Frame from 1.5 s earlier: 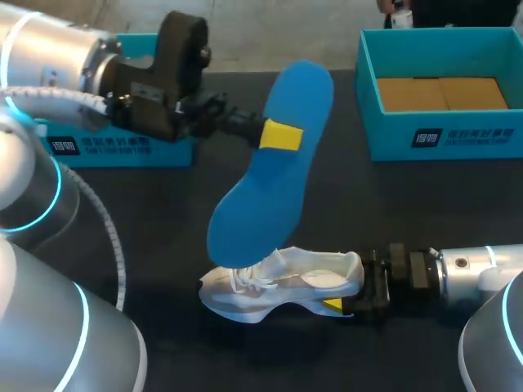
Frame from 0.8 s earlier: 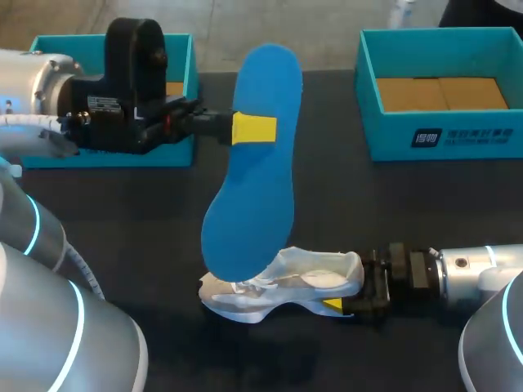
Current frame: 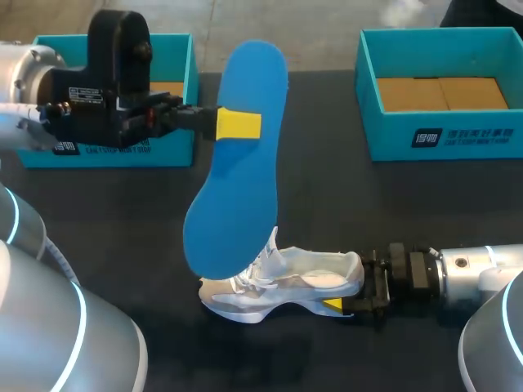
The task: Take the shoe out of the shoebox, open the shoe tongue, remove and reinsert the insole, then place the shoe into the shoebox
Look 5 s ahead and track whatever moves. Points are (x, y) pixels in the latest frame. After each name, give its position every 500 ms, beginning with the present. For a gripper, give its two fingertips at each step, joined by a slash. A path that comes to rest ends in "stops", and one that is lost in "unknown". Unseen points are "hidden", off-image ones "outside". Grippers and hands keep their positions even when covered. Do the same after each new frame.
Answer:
robot's right gripper: (322, 301)/(322, 268) (324, 304)/(324, 266) (339, 303)/(339, 263) (364, 293)/(362, 252) (364, 287)/(360, 244) (354, 287)/(349, 243) (340, 281)/(335, 237) (326, 279)/(322, 236) (330, 285)/(326, 242) (333, 278)/(328, 236) (320, 269)/(313, 228)

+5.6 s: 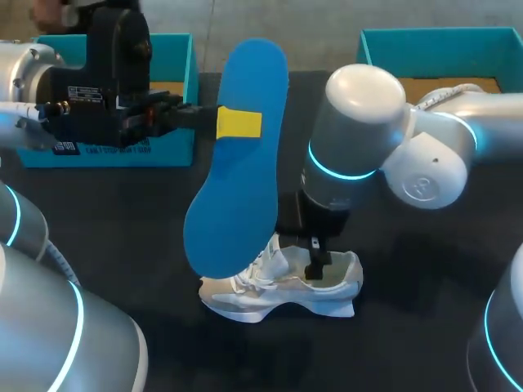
white sneaker: (281, 285) (282, 284) (282, 277) (285, 269) (291, 260) (292, 255) (294, 259) stops
robot's right gripper: (309, 278)/(303, 240) (307, 274)/(305, 260) (305, 265)/(305, 263) (311, 260)/(312, 259) (315, 259)/(316, 258) (314, 260)/(316, 259) (314, 274)/(316, 274) (317, 281)/(319, 281) (314, 281)/(324, 281) (298, 271)/(339, 270) (311, 256)/(349, 252)

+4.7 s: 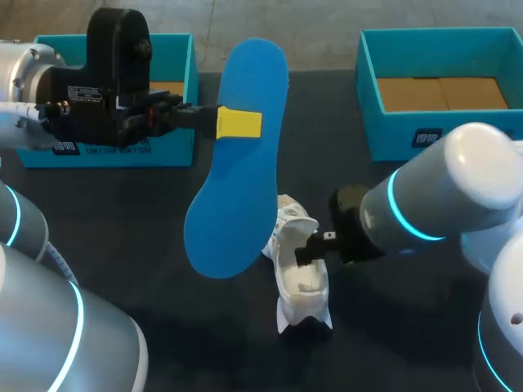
blue and black insole: (237, 165) (237, 165) (237, 165) (237, 165) (237, 165) (237, 165) (237, 165) (239, 145) (241, 103) (245, 85) (255, 112)
robot's left gripper: (262, 124)/(261, 124) (262, 124)/(261, 124) (262, 124)/(261, 124) (262, 124)/(261, 124) (262, 124)/(261, 124) (262, 124)/(261, 124) (262, 124)/(261, 124) (262, 124)/(261, 124) (255, 76)/(255, 78) (258, 62)/(258, 66) (260, 88)/(260, 92)
robot's right gripper: (298, 265)/(339, 262) (320, 244)/(356, 240) (336, 224)/(364, 222) (341, 206)/(360, 207) (344, 191)/(360, 201) (349, 190)/(364, 200) (351, 179)/(360, 200) (349, 179)/(355, 203) stops

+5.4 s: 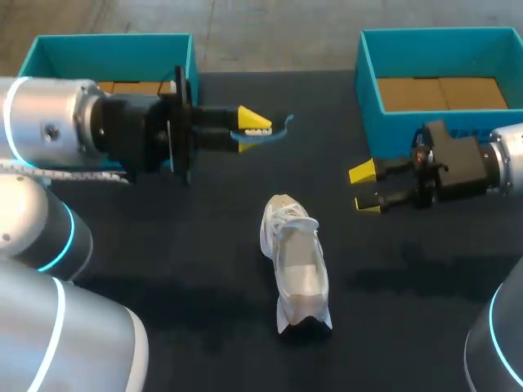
blue and black insole: (263, 133) (254, 147) (255, 164) (261, 191) (268, 197) (277, 195) stops
robot's left gripper: (270, 126)/(270, 130) (266, 161)/(266, 164) (269, 180)/(269, 182) (276, 221)/(276, 222) (281, 225)/(281, 226) (288, 220)/(288, 221) stops
robot's right gripper: (350, 180)/(356, 204) (350, 180)/(356, 204) (351, 180)/(356, 204) (350, 180)/(356, 204) (350, 180)/(356, 204) (350, 180)/(356, 204) (350, 180)/(356, 204) (350, 180)/(356, 204) (333, 170)/(341, 195) (302, 159)/(311, 189) (277, 169)/(284, 190)

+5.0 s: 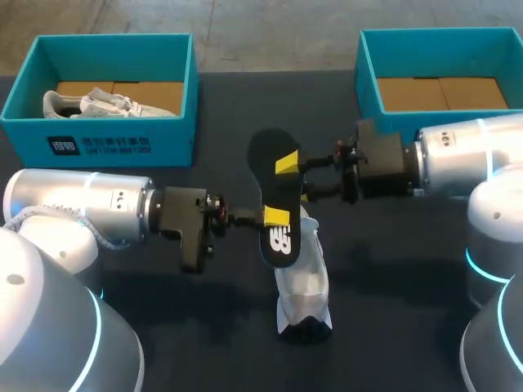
blue and black insole: (278, 196) (278, 196) (278, 197) (278, 197) (281, 197) (283, 198) (283, 200) (281, 203) (279, 206) stops
robot's left gripper: (288, 220)/(288, 220) (289, 220)/(288, 220) (289, 219)/(289, 220) (289, 219)/(289, 220) (290, 218)/(289, 220) (270, 206)/(266, 222) (219, 162)/(205, 188) (197, 130)/(169, 153) (217, 116)/(181, 142) (251, 94)/(205, 118) (281, 91)/(230, 109)
robot's right gripper: (277, 169)/(284, 190) (267, 182)/(272, 196) (270, 181)/(273, 191) (273, 181)/(275, 189) (275, 182)/(275, 184) (280, 187)/(280, 189) (280, 194)/(280, 195) (277, 197)/(278, 198) (274, 199)/(275, 201) stops

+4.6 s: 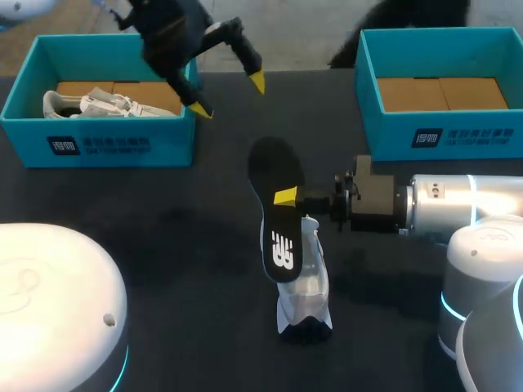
robot's left gripper: (258, 91)/(211, 114) (286, 93)/(234, 109) (300, 108)/(245, 114) (312, 109)/(257, 114) (303, 101)/(250, 112) (269, 111)/(223, 129) (245, 132)/(211, 155) (234, 137)/(218, 167) (232, 143)/(226, 174) (257, 150)/(256, 183) (265, 161)/(265, 181)

